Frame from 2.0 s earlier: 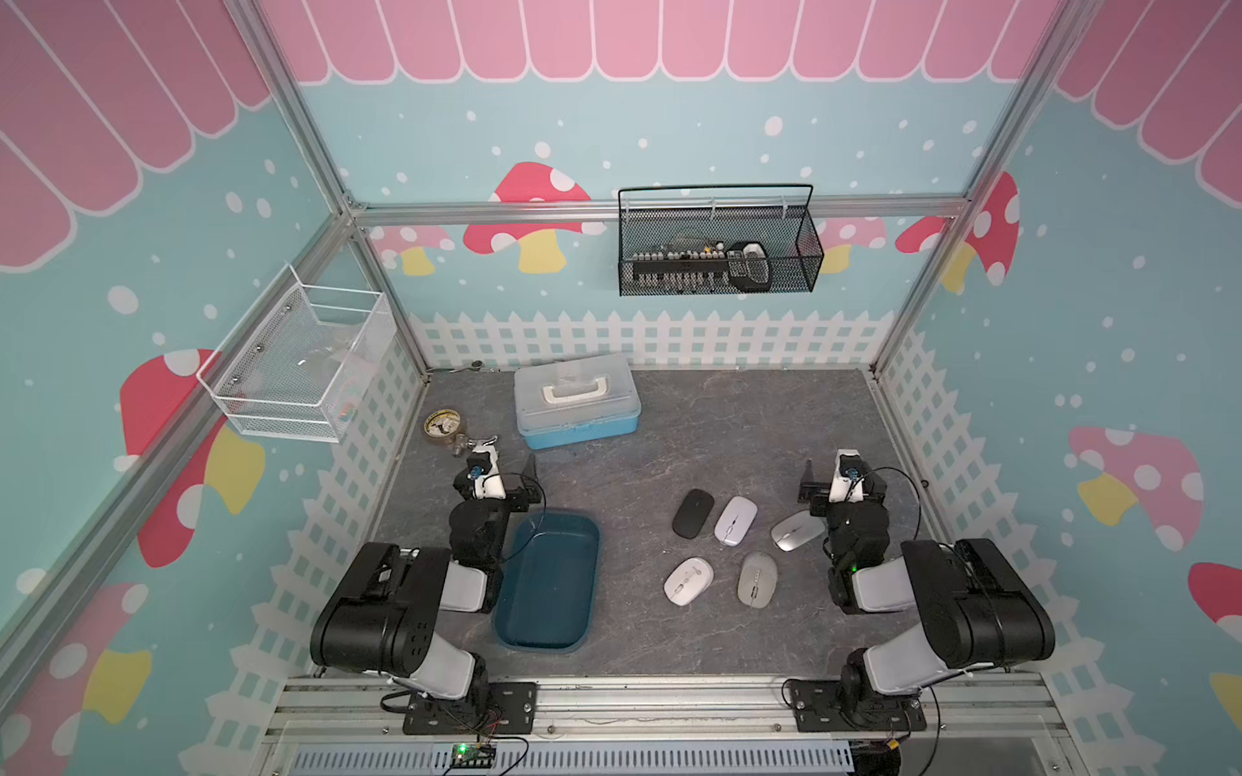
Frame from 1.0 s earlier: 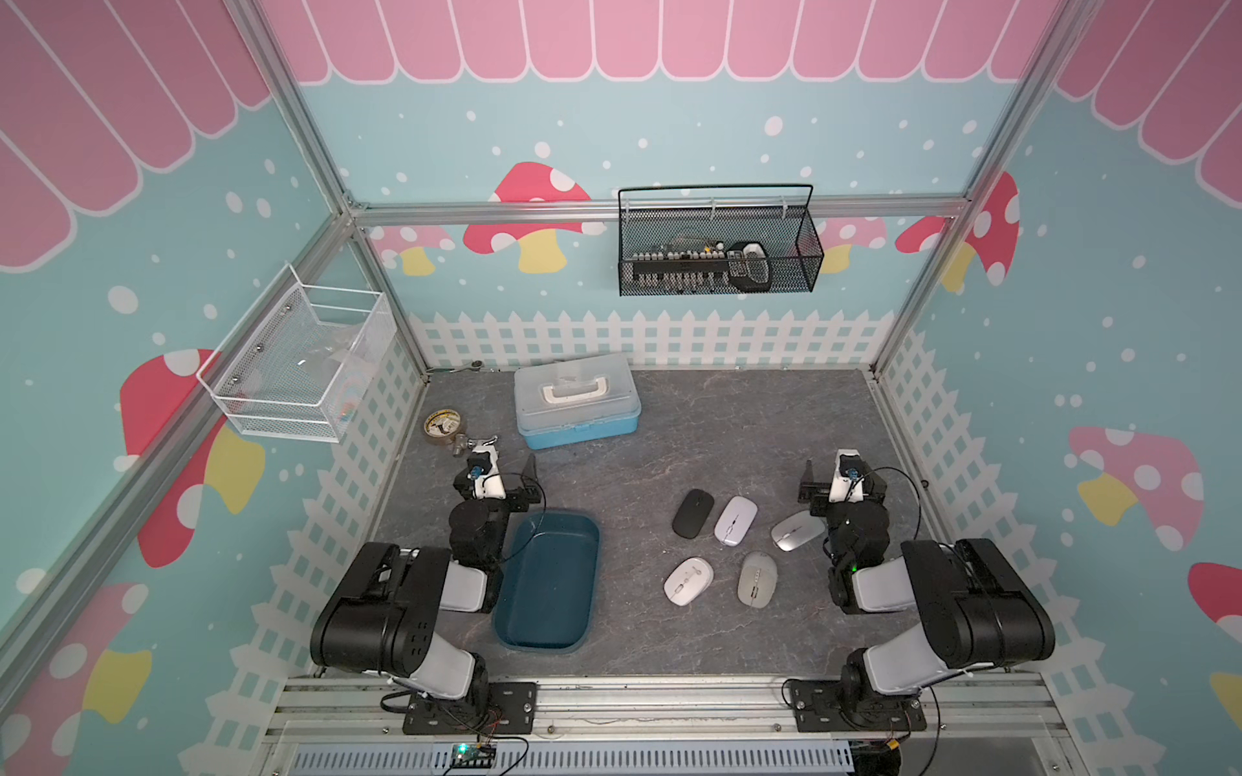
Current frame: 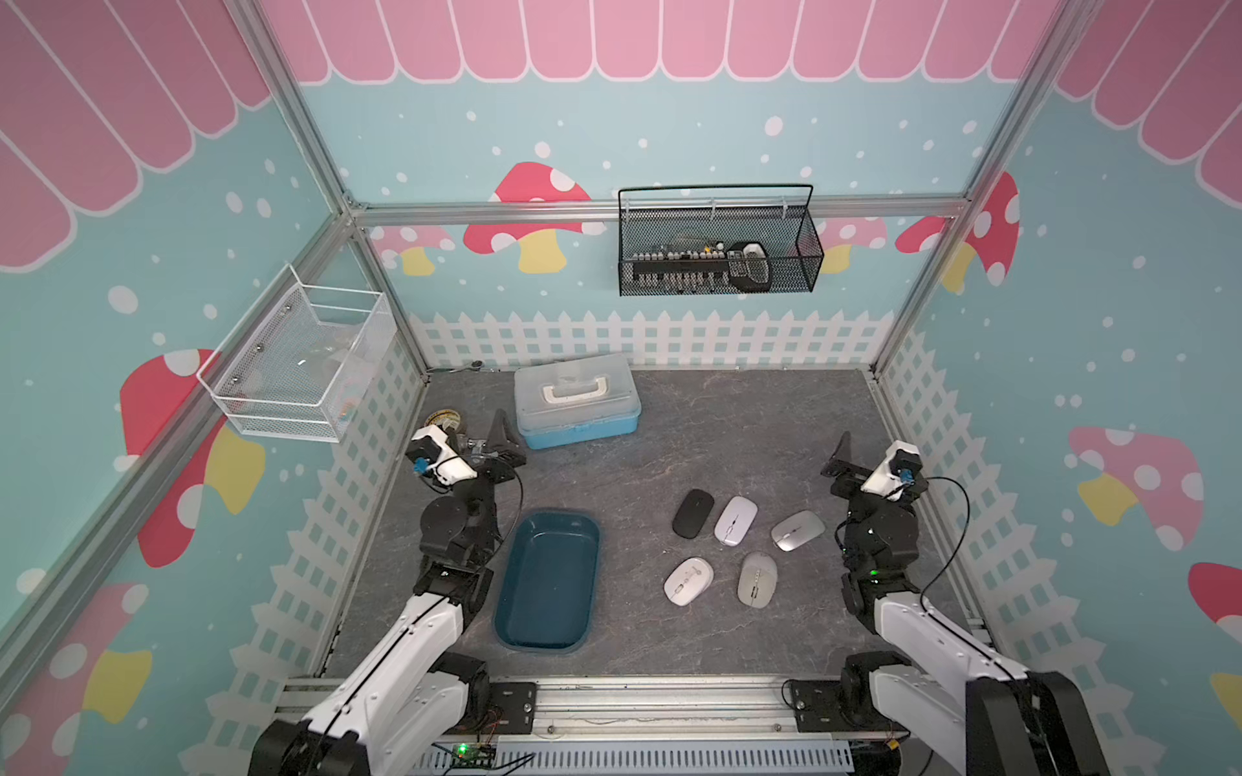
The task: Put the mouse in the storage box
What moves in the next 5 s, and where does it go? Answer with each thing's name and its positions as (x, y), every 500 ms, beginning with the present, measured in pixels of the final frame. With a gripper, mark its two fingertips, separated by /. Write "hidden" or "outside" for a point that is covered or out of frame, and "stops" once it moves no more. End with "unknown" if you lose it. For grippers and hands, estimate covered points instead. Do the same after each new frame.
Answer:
grey mouse: (757, 580) (757, 580) (757, 580) (757, 580) (757, 580) (758, 578) (743, 542) (687, 516) (656, 545) (650, 545) (627, 540)
robot's left gripper: (454, 429)/(503, 413) (512, 479)/(543, 469) (513, 481)/(549, 474) (513, 482)/(551, 475) (513, 483)/(551, 476) (515, 484)/(553, 477) (551, 495)/(580, 491) (608, 532)/(626, 534) (626, 551)/(641, 559) (651, 553)/(666, 555) (652, 546)/(663, 547)
robot's right gripper: (848, 435)/(903, 454) (781, 464)/(821, 476) (742, 564)/(783, 577) (733, 571)/(777, 583) (732, 573)/(775, 580) (740, 577)/(772, 580) (728, 549)/(759, 545) (678, 539)/(694, 506) (654, 570)/(659, 529) (644, 568)/(647, 527) (640, 574)/(649, 516)

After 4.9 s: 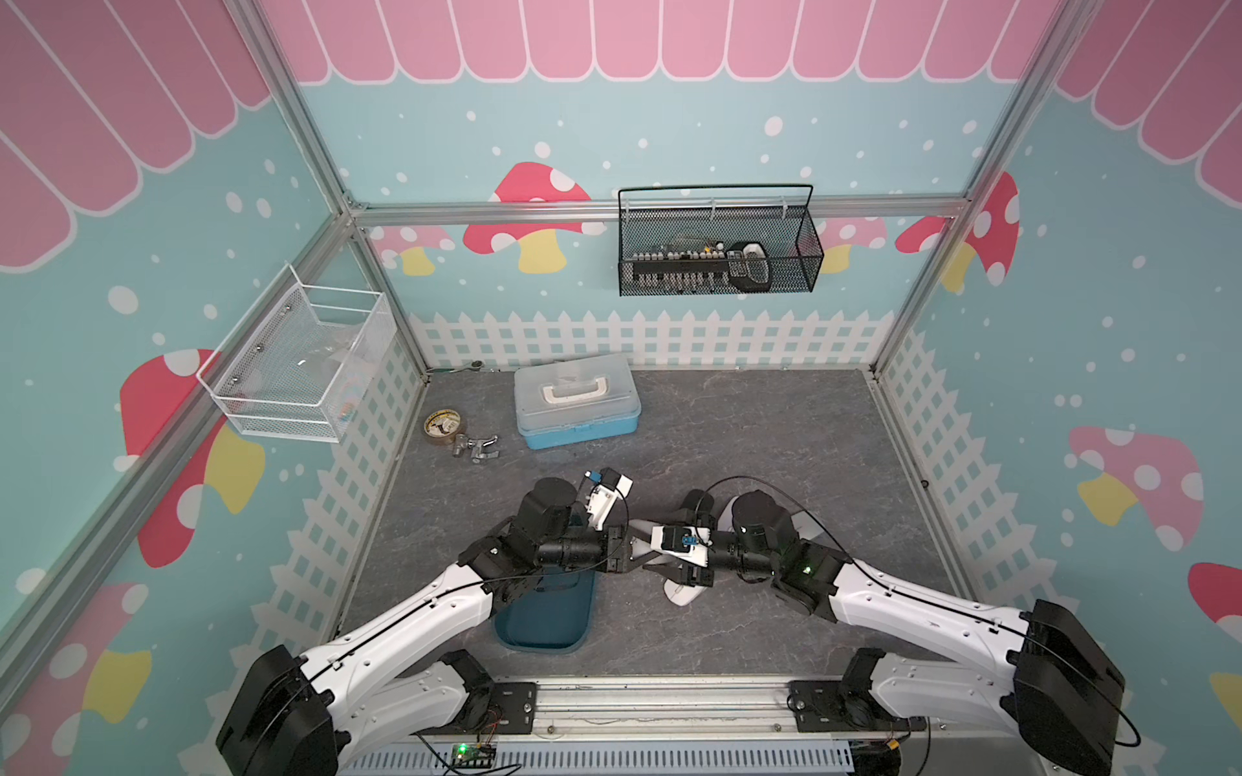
grey mouse: (644, 543) (580, 531) (558, 538) stops
robot's left gripper: (652, 549)/(664, 550) (579, 523)/(589, 517) (560, 547)/(571, 536) (565, 548)/(577, 538) (557, 536)/(586, 514) (538, 529)/(574, 507) (526, 521)/(565, 501) (527, 511)/(567, 492) (529, 512)/(568, 494) (538, 514)/(576, 497) (567, 514)/(599, 502)
robot's right gripper: (644, 565)/(649, 525) (655, 550)/(681, 498) (669, 538)/(705, 494) (684, 525)/(724, 492) (709, 513)/(752, 492) (715, 512)/(759, 498) (756, 506)/(799, 513) (769, 517)/(812, 543) (779, 519)/(812, 545) (786, 519)/(809, 538) (764, 497)/(789, 502)

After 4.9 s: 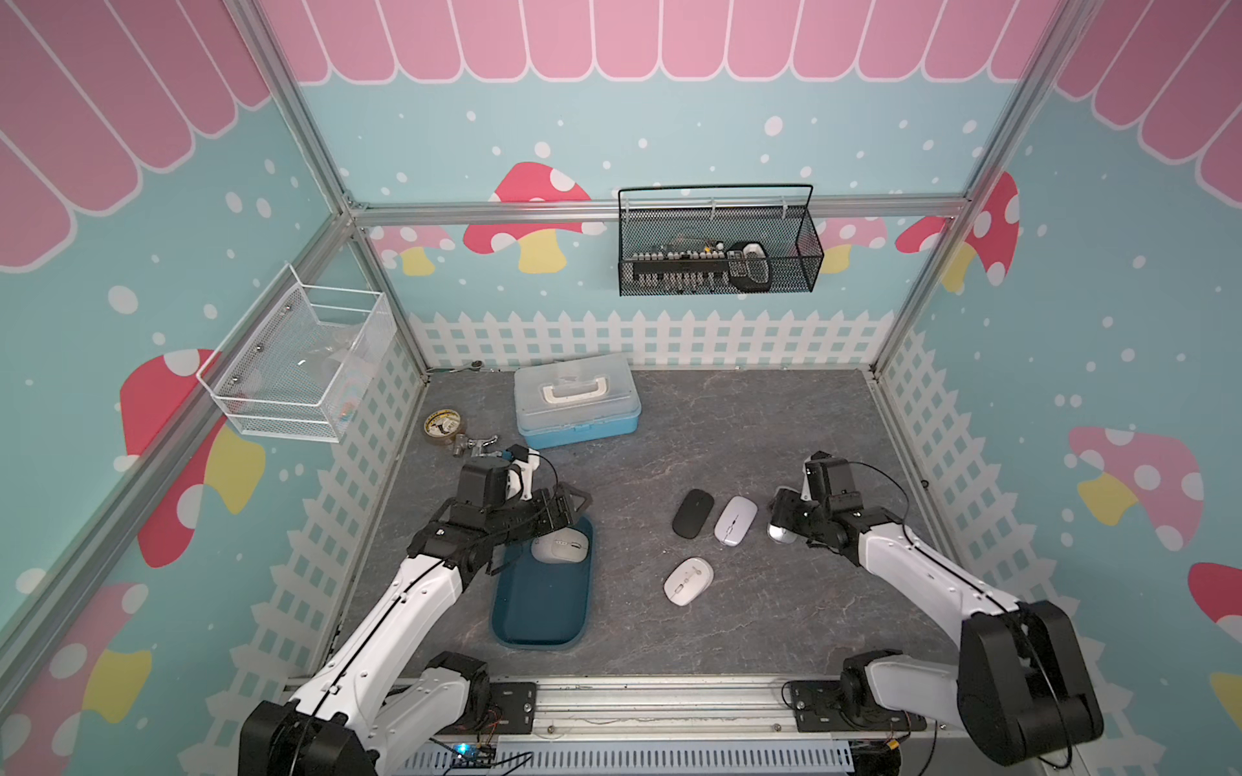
silver mouse: (788, 522) (739, 525) (694, 530) (683, 537) (644, 534) (585, 540) (558, 559) (555, 574) stops
robot's left gripper: (556, 513)/(590, 499) (635, 521)/(660, 520) (660, 543)/(684, 546) (679, 540)/(693, 541) (670, 538)/(678, 538) (570, 539)/(578, 534) (560, 565)/(568, 559) (562, 573)/(578, 561) (553, 579)/(582, 558) (544, 586)/(580, 558) (537, 595)/(577, 562)
robot's right gripper: (770, 506)/(797, 516) (709, 517)/(726, 499) (682, 550)/(694, 518) (671, 557)/(681, 522) (667, 568)/(685, 512) (678, 546)/(708, 500) (676, 548)/(706, 504) (674, 551)/(704, 508) (677, 540)/(714, 509) (707, 527)/(754, 516) (724, 518)/(769, 524)

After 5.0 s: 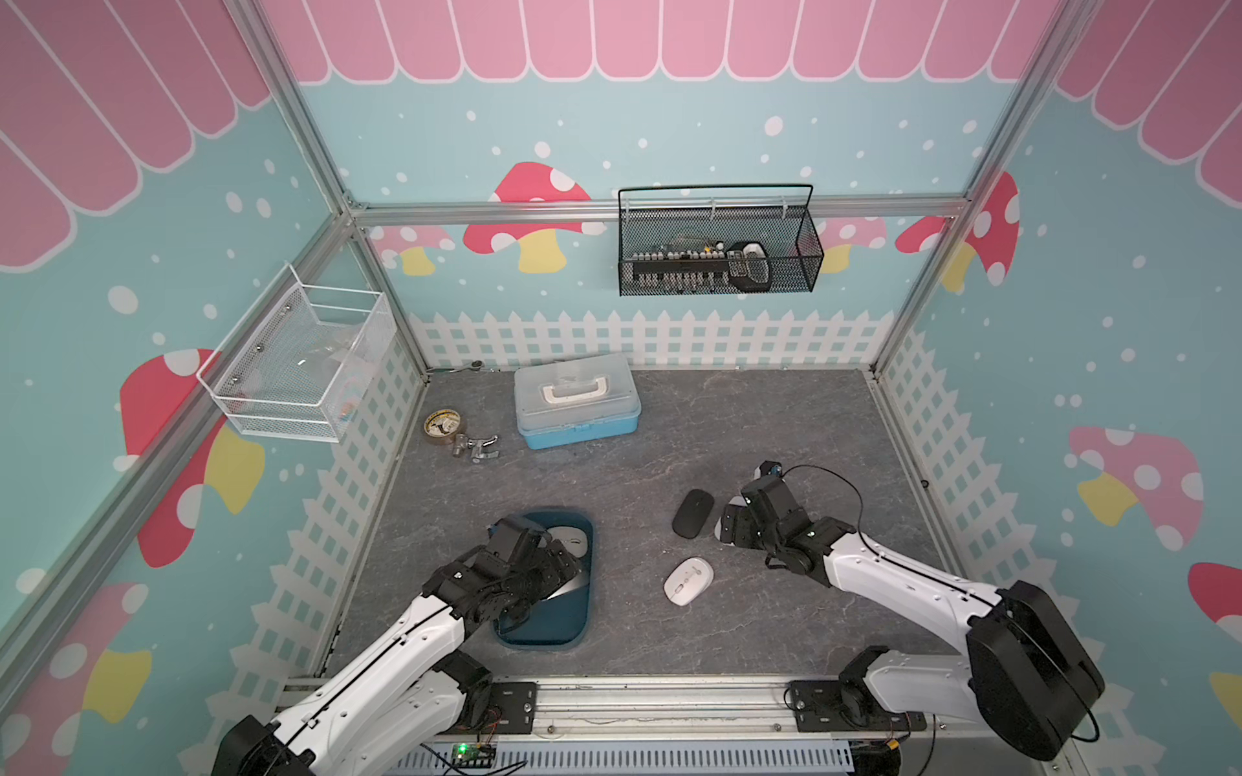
lilac mouse: (736, 520) (736, 520) (736, 520) (736, 520) (739, 523) (729, 499) (703, 509) (683, 523) (661, 531) (609, 545) (570, 564)
robot's left gripper: (537, 595)/(577, 562) (535, 586)/(577, 553) (529, 592)/(572, 560) (526, 586)/(568, 553) (529, 580)/(571, 548) (583, 540)/(615, 519) (659, 533)/(685, 529) (668, 542)/(693, 537) (675, 537)/(682, 536) (612, 536)/(620, 532) (564, 564)/(573, 559)
robot's right gripper: (724, 517)/(769, 524) (716, 515)/(762, 528) (718, 520)/(763, 533) (719, 516)/(759, 528) (724, 518)/(752, 525) (714, 502)/(740, 496) (678, 531)/(695, 507) (669, 547)/(682, 519) (666, 552)/(678, 523) (665, 561)/(689, 514) (662, 562)/(686, 517)

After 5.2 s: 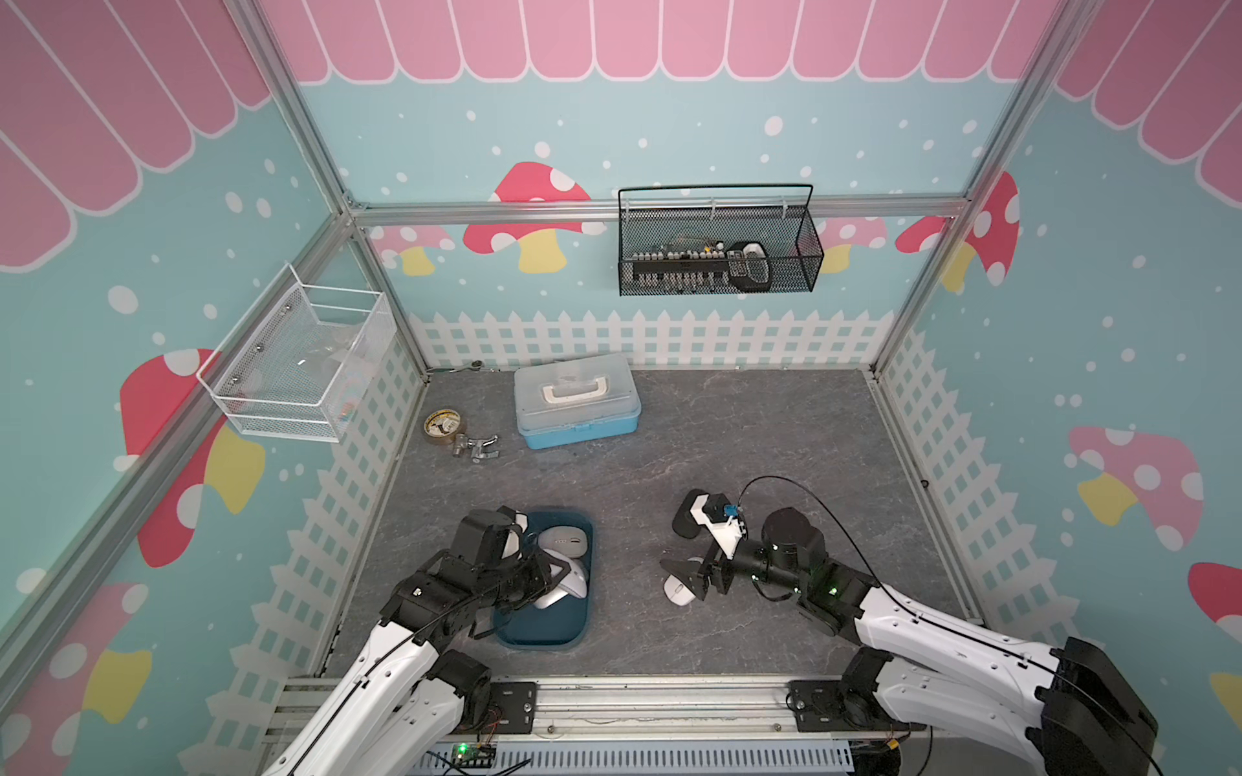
lilac mouse: (561, 574) (567, 605) (571, 615) (566, 620) (552, 627) stops
white mouse: (689, 580) (689, 580) (689, 580) (689, 580) (689, 580) (689, 580) (687, 577) (677, 563) (668, 549) (663, 559) (661, 564)
robot's left gripper: (558, 576)/(567, 569) (564, 610)/(573, 604) (553, 628)/(591, 598) (545, 592)/(586, 562) (532, 582)/(576, 553) (532, 579)/(575, 552) (534, 580)/(577, 555) (560, 572)/(597, 551) (614, 558)/(634, 549) (637, 561)/(658, 556) (654, 567)/(669, 564)
robot's right gripper: (662, 562)/(686, 518) (664, 554)/(692, 513) (677, 546)/(716, 523) (687, 558)/(730, 571) (667, 567)/(710, 591) (669, 569)/(706, 588) (672, 570)/(702, 578) (666, 548)/(694, 537) (657, 568)/(671, 537) (652, 584)/(659, 547) (650, 588)/(656, 552)

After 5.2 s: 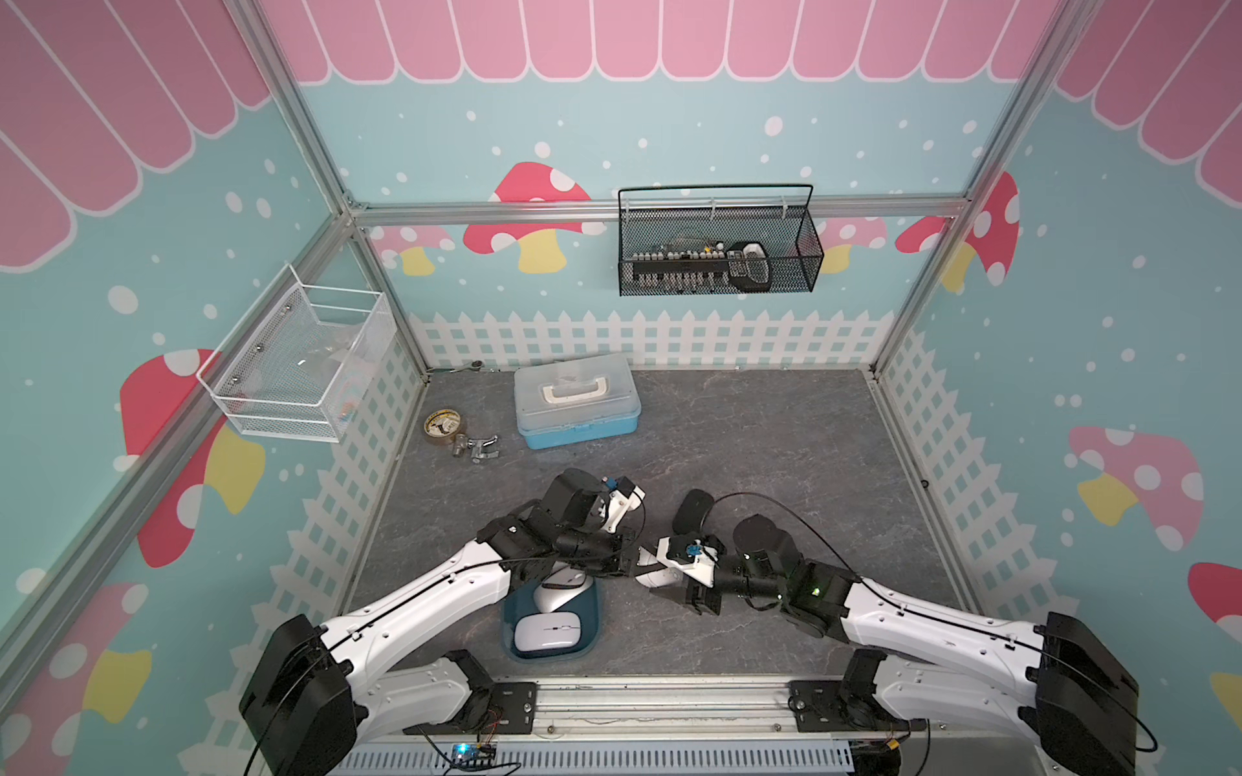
white mouse: (660, 565) (576, 537) (543, 549) (541, 551) (557, 555) stops
robot's left gripper: (655, 565)/(665, 564) (578, 535)/(588, 528) (541, 544)/(551, 534) (541, 552)/(551, 542) (542, 558)/(564, 532) (524, 533)/(554, 504) (516, 534)/(550, 506) (517, 538)/(551, 510) (518, 538)/(552, 511) (519, 539)/(553, 512) (545, 542)/(570, 520)
robot's right gripper: (651, 589)/(659, 551) (650, 569)/(674, 516) (655, 555)/(684, 506) (657, 547)/(690, 501) (659, 546)/(692, 501) (676, 516)/(719, 489) (689, 509)/(732, 499) (676, 509)/(720, 514) (676, 503)/(714, 510) (679, 510)/(706, 512) (670, 500)/(697, 495)

